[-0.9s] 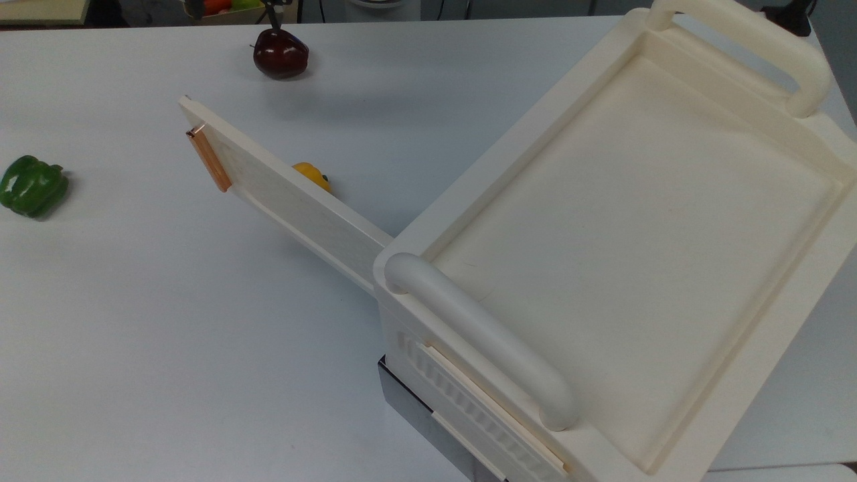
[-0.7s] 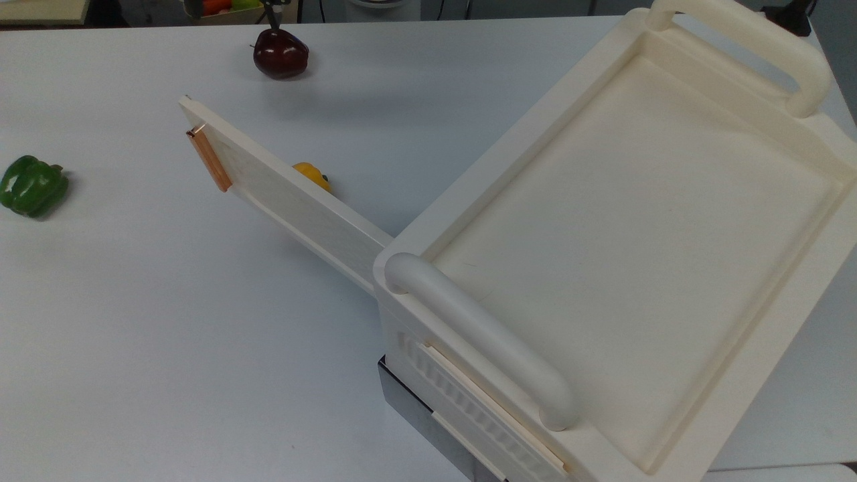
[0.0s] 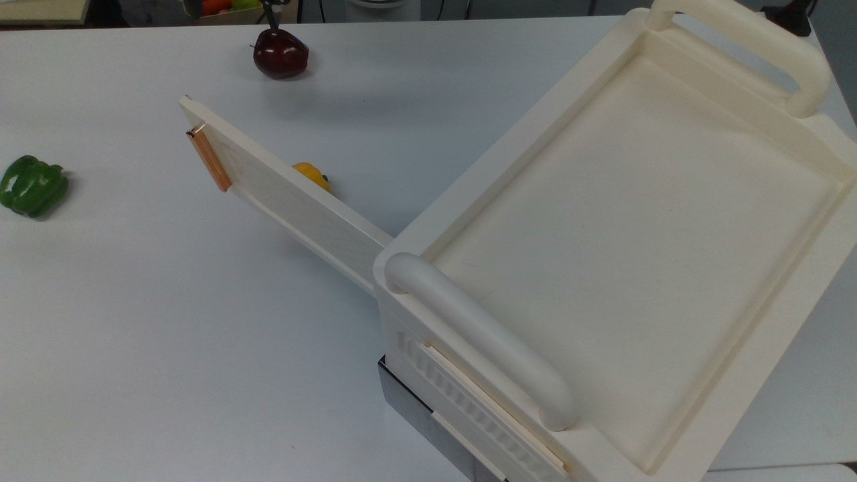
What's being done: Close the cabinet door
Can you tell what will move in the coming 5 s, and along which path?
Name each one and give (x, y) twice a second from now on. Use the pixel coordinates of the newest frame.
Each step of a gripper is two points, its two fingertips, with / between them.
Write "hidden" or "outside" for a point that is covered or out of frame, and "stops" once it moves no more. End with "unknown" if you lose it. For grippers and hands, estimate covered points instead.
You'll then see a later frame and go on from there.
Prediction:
cream cabinet door with copper handle: (296, 204) (296, 204) (296, 204) (296, 204) (296, 204) (296, 204) (296, 204) (296, 204) (296, 204) (297, 203) (312, 191)
gripper: (204, 19)/(275, 27) (204, 19)/(275, 27) (207, 20)/(274, 28) (240, 26)/(251, 27) (241, 31)/(242, 31) (221, 52)/(221, 52) (163, 78)/(164, 78) (110, 137)/(111, 137) (84, 191)/(86, 191) (120, 209)/(121, 209) (165, 196)/(166, 196)

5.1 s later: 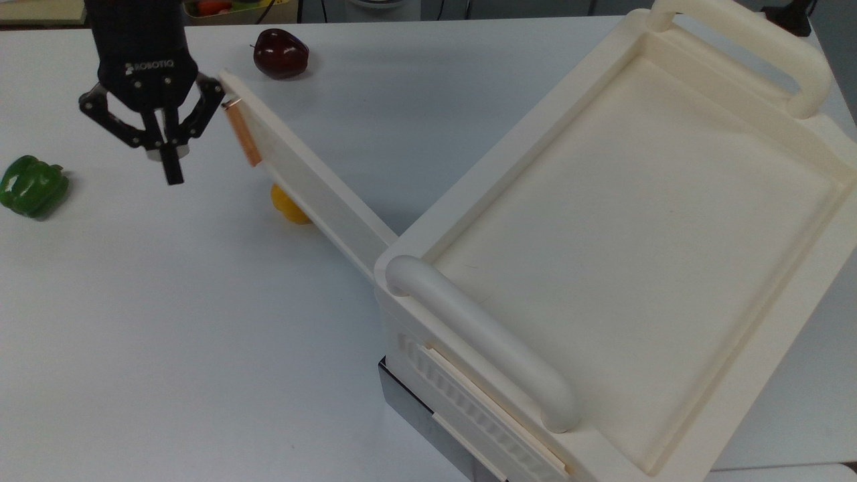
cream cabinet door with copper handle: (317, 187) (360, 163) (409, 148) (448, 149) (469, 153) (482, 158) (493, 162) hidden hidden hidden hidden
gripper: (176, 187)/(177, 187) (263, 152)/(265, 152) (357, 159)/(362, 155) (414, 158)/(425, 149) (448, 154)/(456, 146) (482, 145)/(488, 140) (510, 150)/(516, 145) (530, 157)/(537, 152) (539, 156)/(547, 151) (508, 146)/(516, 141) (383, 68)/(385, 68)

